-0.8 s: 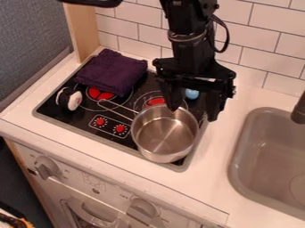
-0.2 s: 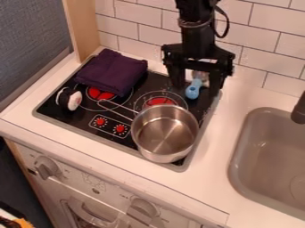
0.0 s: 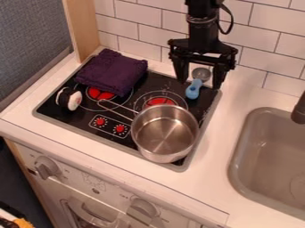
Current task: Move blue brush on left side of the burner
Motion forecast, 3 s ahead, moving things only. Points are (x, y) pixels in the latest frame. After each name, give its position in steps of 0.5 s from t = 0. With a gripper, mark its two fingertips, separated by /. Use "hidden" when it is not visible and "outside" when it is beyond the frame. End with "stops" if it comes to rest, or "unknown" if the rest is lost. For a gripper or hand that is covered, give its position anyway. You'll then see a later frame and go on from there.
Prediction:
blue-handled spoon with grey bowl: (197, 83) (193, 81) (173, 71) (153, 61) (135, 62) (118, 67) (108, 69)
black robot gripper: (182, 82)/(216, 89) (172, 88)/(202, 96) (157, 81)/(182, 87) (141, 74)/(161, 78) (124, 70)/(144, 73) (107, 66)/(127, 70) (96, 64)/(117, 68)

